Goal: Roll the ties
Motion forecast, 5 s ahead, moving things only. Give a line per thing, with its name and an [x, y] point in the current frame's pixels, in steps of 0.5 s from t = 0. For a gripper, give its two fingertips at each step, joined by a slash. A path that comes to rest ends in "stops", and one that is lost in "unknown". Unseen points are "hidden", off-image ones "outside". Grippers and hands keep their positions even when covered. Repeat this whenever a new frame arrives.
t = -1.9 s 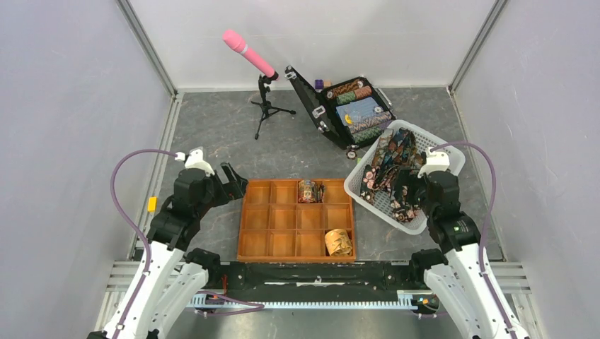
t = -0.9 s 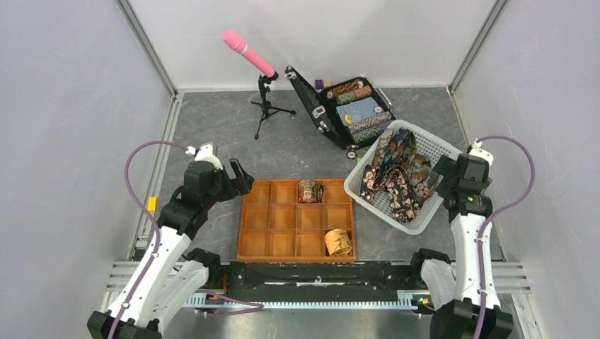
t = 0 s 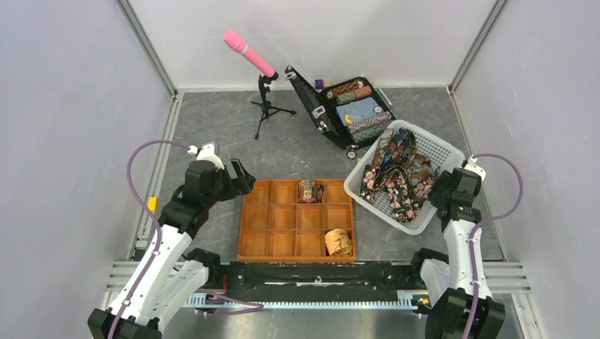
white plastic basket: [404, 176] [409, 166] [414, 155] [405, 113] [342, 97] [261, 145] [216, 170] [193, 175] [188, 175] [187, 173] [181, 179]
orange compartment tray: [296, 220] [296, 220] [296, 220] [296, 220] [296, 220] [296, 220] [296, 220] [285, 220] [280, 220] stops
black tie with pink flowers: [396, 187] [402, 178] [409, 168] [400, 130] [339, 118] [263, 162] [221, 183] [199, 188] [194, 188] [193, 187] [187, 192]
brown and blue patterned tie: [398, 156] [404, 146] [410, 136] [397, 91] [323, 77] [241, 133] [203, 160] [187, 166] [182, 166] [181, 165] [174, 169]
rolled dark multicoloured tie: [309, 191] [309, 191] [309, 191] [309, 191] [309, 191] [309, 191] [309, 191] [298, 191] [293, 191] stops
rolled golden tie: [337, 242] [337, 242] [337, 242] [337, 242] [337, 242] [337, 242] [337, 242] [326, 241] [320, 241] stops
robot's left gripper: [230, 184]/[253, 178] [231, 185]/[254, 179] [234, 176]/[256, 170] [222, 142]/[248, 137] [213, 109]/[242, 105] [191, 101]/[217, 101] [193, 114]/[219, 113] [194, 129]/[218, 127] [196, 134]/[220, 131] [204, 135]/[224, 131] [208, 136]/[226, 132]
robot's right gripper: [431, 192]/[443, 201] [439, 187]/[441, 188] [449, 165]/[451, 166] [447, 120]/[449, 121] [382, 92]/[384, 93] [288, 128]/[290, 128] [249, 151]/[251, 151] [222, 156]/[224, 156] [221, 155]/[223, 155] [221, 156]/[223, 156] [205, 151]/[206, 152]

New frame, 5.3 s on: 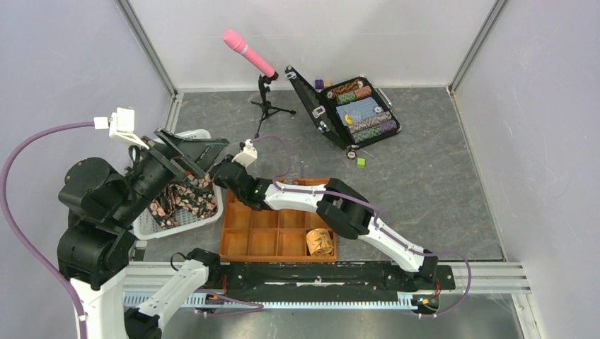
orange compartment tray: [279, 220] [279, 220] [279, 220] [279, 220] [281, 220] [319, 212] [362, 204] [368, 204] [369, 203] [384, 194] [399, 186]
rolled dark multicoloured tie: [292, 191] hidden [292, 191] [292, 191] [294, 190] [328, 183] [366, 174] [371, 173] [373, 172] [384, 164] [394, 156]
rolled golden tie: [320, 242] [320, 242] [320, 242] [320, 242] [322, 241] [362, 230] [406, 217] [412, 214] [412, 214] hidden hidden
robot's left gripper: [210, 142]/[228, 137] [211, 144]/[229, 139] [215, 155]/[237, 147] [221, 162]/[243, 154] [224, 165]/[246, 156] [228, 167]/[250, 159] [239, 173]/[259, 166] [269, 211]/[279, 209] [293, 233]/[298, 233] [333, 248]/[337, 250] [381, 239]/[386, 241]
robot's right gripper: [210, 167]/[212, 168] [208, 153]/[226, 155] [245, 171]/[265, 167] [289, 211]/[304, 207] [307, 214]/[322, 211] [343, 200]/[357, 200] [391, 192]/[411, 197] [390, 173]/[410, 177] [402, 180]/[412, 183] [404, 180]/[415, 183] [425, 161]/[437, 165]

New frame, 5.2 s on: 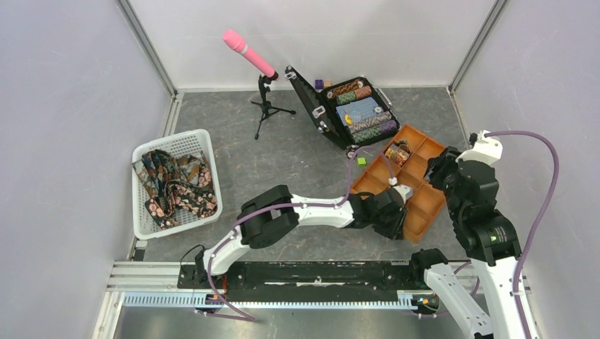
orange compartment tray: [404, 183] [418, 169] [425, 163] [430, 157] stops
brown and blue patterned tie: [169, 173] [169, 173] [169, 173] [169, 173] [169, 173] [169, 173] [169, 173] [169, 173] [172, 171] [176, 165] [178, 158]
rolled dark multicoloured tie: [398, 153] [409, 140] [415, 134] [419, 129] stops
rolled golden tie: hidden [462, 152] [467, 147] [471, 143] stops
robot's left gripper: [396, 233]/[401, 236] [406, 200]/[416, 204] [397, 192]/[413, 199] [350, 201]/[367, 210] [219, 168]/[238, 158] [193, 196]/[204, 177] [185, 194]/[194, 177] [189, 185]/[190, 183] [180, 156]/[180, 156] [173, 142]/[173, 142] [175, 125]/[175, 125]
robot's right gripper: [430, 159]/[442, 163] [427, 169]/[439, 173] [423, 175]/[435, 178] [416, 165]/[428, 169] [399, 174]/[410, 176] [394, 176]/[406, 178] [393, 179]/[405, 180] stops

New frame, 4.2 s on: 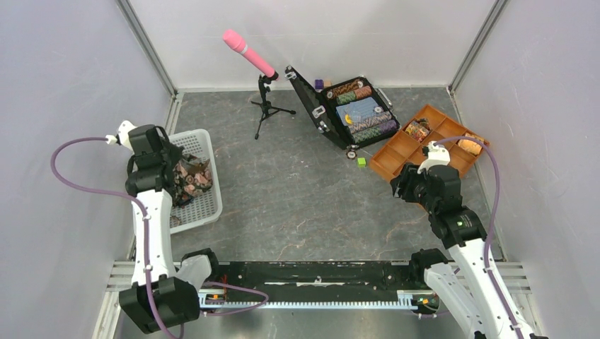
brown and blue patterned tie: [175, 169] [177, 162] [179, 155] [193, 154] [205, 154] [192, 159] [180, 166] [182, 173] stops
robot's left gripper: [175, 148]/[175, 148] [178, 143]/[178, 143] [189, 118]/[189, 118] [220, 125]/[220, 125] [228, 128]/[228, 128] [222, 126]/[222, 126] [179, 123]/[179, 123] [165, 154]/[180, 144] [158, 206]/[172, 183] [164, 201]/[171, 178] [165, 206]/[169, 188]
robot's right gripper: [391, 181]/[405, 182] [390, 180]/[405, 181] [390, 181]/[405, 182] [389, 182]/[404, 183] [388, 182]/[402, 183] [387, 182]/[402, 183] [387, 183]/[402, 183] [387, 184]/[402, 183] [381, 185]/[396, 184] stops

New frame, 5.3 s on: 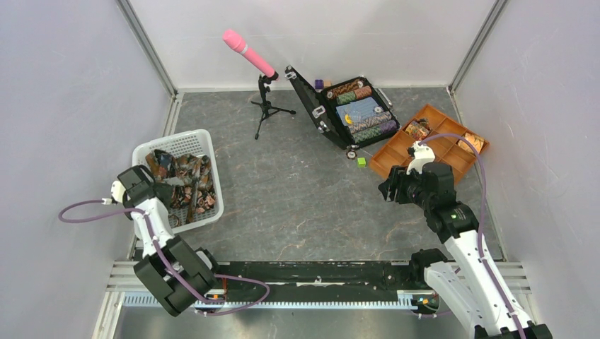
black tie with pink flowers: [186, 193] [186, 193] [184, 191] [175, 176] [168, 151] [163, 128] [179, 103] [253, 114] [325, 152] [332, 159] [345, 167]
robot's left gripper: [166, 208]/[169, 193] [167, 200]/[168, 198] [157, 180]/[157, 180] [148, 145]/[148, 145] [127, 115]/[127, 115] [114, 72]/[114, 72] [149, 24]/[149, 24] [267, 40]/[267, 40] [341, 83]/[341, 83] [362, 112]/[362, 112] [372, 128]/[372, 128]
robot's right gripper: [379, 186]/[394, 185] [379, 186]/[394, 185] [378, 186]/[394, 185] [377, 187]/[393, 185] [377, 186]/[393, 185] [378, 186]/[395, 185] [382, 182]/[399, 181] [389, 174]/[408, 173] [415, 160]/[439, 163] [376, 172]/[393, 156] [383, 159]/[404, 139]

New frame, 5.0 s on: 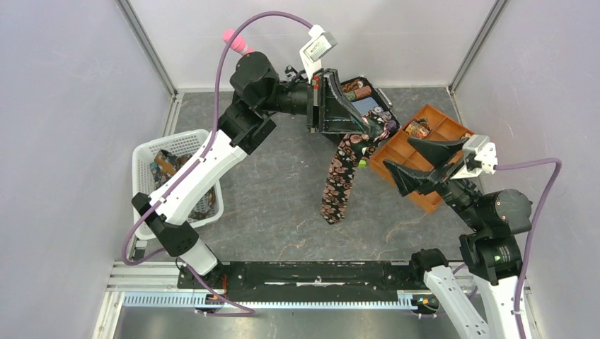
black tie with pink flowers: [346, 168] [339, 181] [342, 174] [342, 178] [341, 180] [340, 182] [352, 174] [413, 163] [483, 161] [478, 156] [427, 174]
robot's left gripper: [372, 129]/[372, 129] [367, 134]/[367, 134] [367, 135]/[367, 135] [370, 139]/[370, 139] [371, 141]/[371, 141] [369, 142]/[369, 142] [358, 131]/[359, 148] [303, 107]/[316, 126] [295, 110]/[312, 125] [248, 115]/[272, 117] [210, 169]/[231, 163]
robot's right gripper: [386, 156]/[407, 137] [373, 158]/[388, 144] [367, 160]/[374, 147] [369, 156]/[373, 142] [354, 158]/[356, 149] [355, 153]/[355, 153] [393, 104]/[393, 104] [479, 56]/[479, 56] [594, 54]/[594, 54] [579, 36]/[579, 36] [388, 102]/[388, 102]

